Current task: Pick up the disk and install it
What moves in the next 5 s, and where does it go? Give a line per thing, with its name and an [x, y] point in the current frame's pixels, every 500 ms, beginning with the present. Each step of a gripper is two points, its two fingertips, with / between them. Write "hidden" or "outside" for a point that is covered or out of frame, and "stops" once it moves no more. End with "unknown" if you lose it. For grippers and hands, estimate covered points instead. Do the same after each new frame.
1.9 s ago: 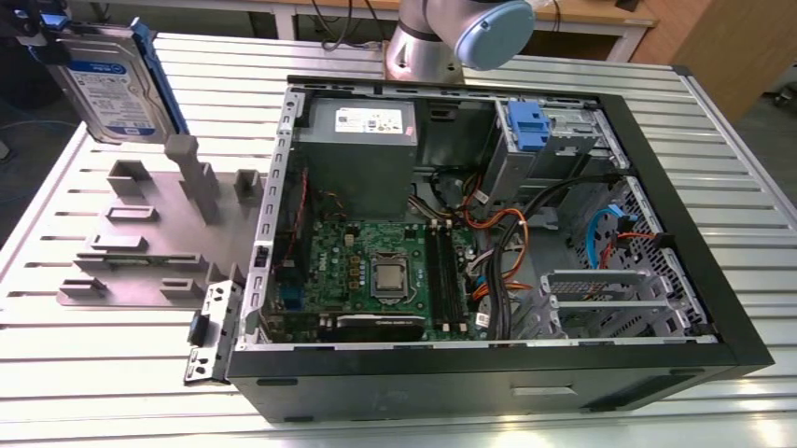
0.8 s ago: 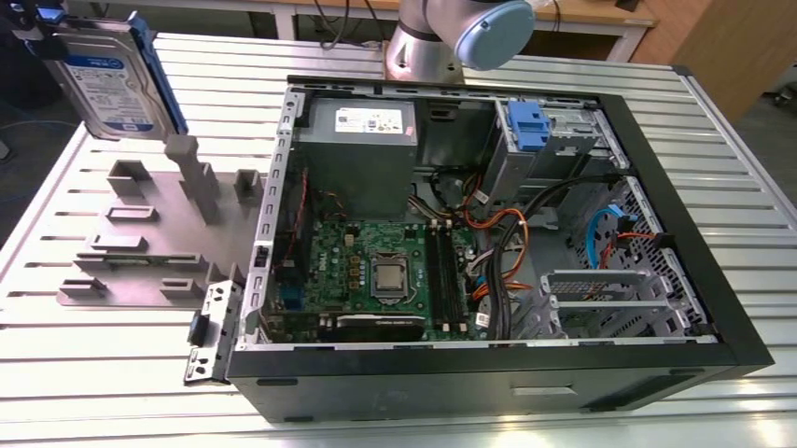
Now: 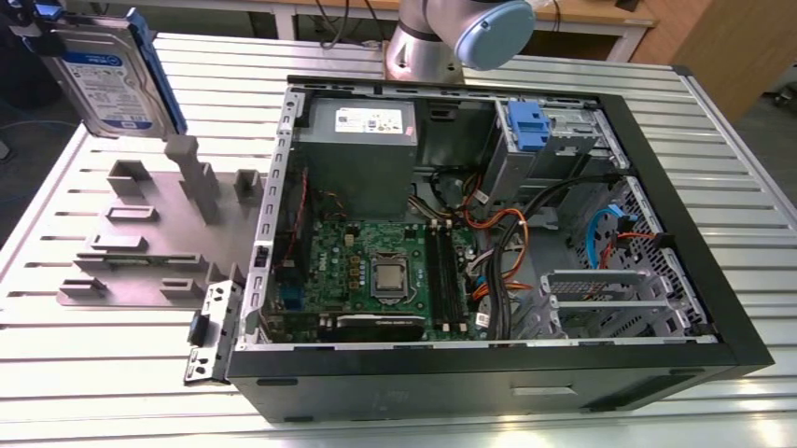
gripper: [70, 42]/[57, 56] [68, 39]/[55, 54] [66, 36]/[53, 51] [65, 34]/[52, 49] [64, 33]/[51, 48] [64, 31]/[50, 46] stops

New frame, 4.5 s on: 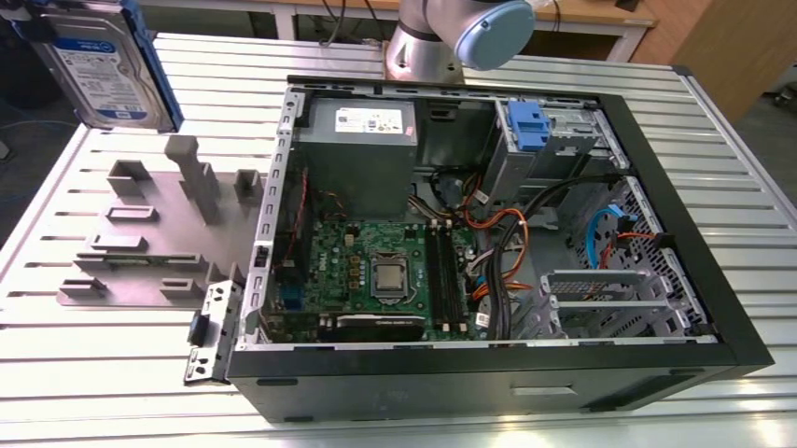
hard disk in blue caddy: [103, 65] [103, 64] [102, 63] [102, 62] [101, 60] [100, 59] [99, 58] [99, 56] [98, 54] stops
gripper: [61, 27]/[48, 42] [61, 26]/[47, 41] [60, 25]/[46, 40] [59, 24]/[45, 39] [59, 23]/[45, 37] [58, 22]/[44, 36] [57, 21]/[43, 35] [57, 20]/[43, 34] [55, 16]/[40, 31] stops

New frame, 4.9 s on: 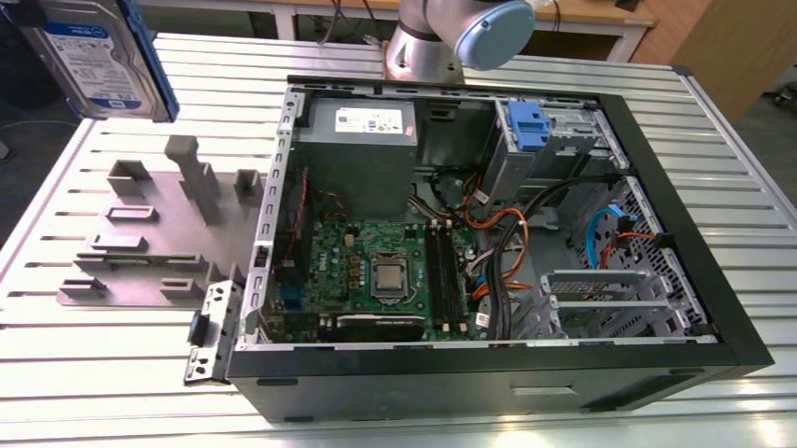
hard disk in blue caddy: [96, 51] [94, 49] [93, 46] [91, 43] [90, 40] [88, 37] [86, 33] [84, 29] [82, 25] [80, 22] [79, 19]
gripper: [53, 13]/[38, 27] [51, 10]/[37, 24] [49, 7]/[35, 21] [48, 4]/[33, 18] [46, 0]/[31, 15] outside/[28, 11] outside/[25, 5] outside/[22, 0] outside outside outside

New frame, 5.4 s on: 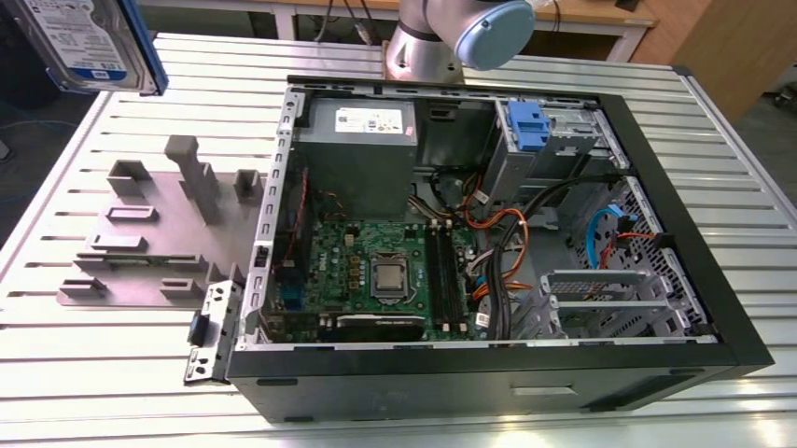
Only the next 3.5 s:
hard disk in blue caddy: [77, 17] [75, 15] [74, 12] [72, 9] [71, 7] [70, 5] stops

